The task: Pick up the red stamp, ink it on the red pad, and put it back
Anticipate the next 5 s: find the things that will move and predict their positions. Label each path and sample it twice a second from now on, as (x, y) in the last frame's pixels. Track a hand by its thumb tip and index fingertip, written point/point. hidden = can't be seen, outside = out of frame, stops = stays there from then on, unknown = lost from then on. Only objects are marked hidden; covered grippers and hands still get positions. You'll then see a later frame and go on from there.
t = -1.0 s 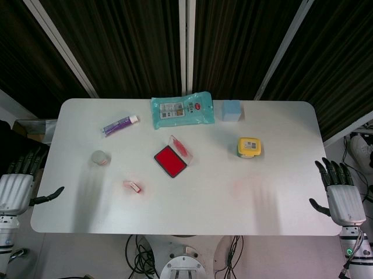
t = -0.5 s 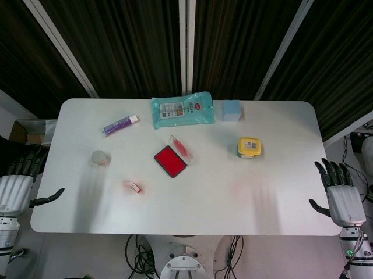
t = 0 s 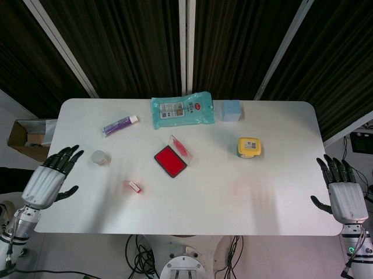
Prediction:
small red and white stamp: (135, 188) (135, 188) (135, 188) (135, 188) (135, 188) (135, 188) (136, 188) (136, 188) (148, 179) (163, 169) (173, 162)
left robot hand: (78, 187)/(83, 151) (115, 188)/(136, 162) (126, 193)/(146, 174) (133, 194)/(147, 181) (135, 191)/(145, 182) (136, 192)/(144, 184) (137, 191)/(143, 184) (137, 191)/(143, 184) (150, 182)/(154, 175) (166, 173)/(169, 165) (175, 167)/(178, 158)
right robot hand: (311, 196)/(317, 158) (312, 198)/(318, 159) (315, 198)/(320, 160) (316, 198)/(322, 160) (316, 198)/(321, 161) (315, 198)/(320, 162) (314, 199)/(318, 162) (314, 199)/(318, 162) (315, 199)/(320, 162) (318, 199)/(323, 162) (319, 200)/(325, 163)

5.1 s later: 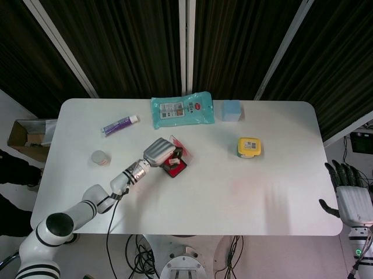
small red and white stamp: (174, 162) (175, 162) (175, 164) (175, 160) (153, 167) (133, 181) (129, 182) stops
left robot hand: (177, 166)/(179, 158) (178, 166)/(180, 158) (178, 167)/(180, 159) (177, 164)/(179, 156) (156, 171)/(157, 163) (136, 183)/(137, 176) (133, 185)/(133, 178) (132, 184)/(135, 177) (133, 184)/(137, 177) (133, 185)/(138, 177) (132, 188)/(138, 177)
right robot hand: (319, 200)/(325, 163) (321, 201)/(327, 164) (319, 201)/(325, 164) (318, 200)/(323, 163) (315, 200)/(319, 164) stops

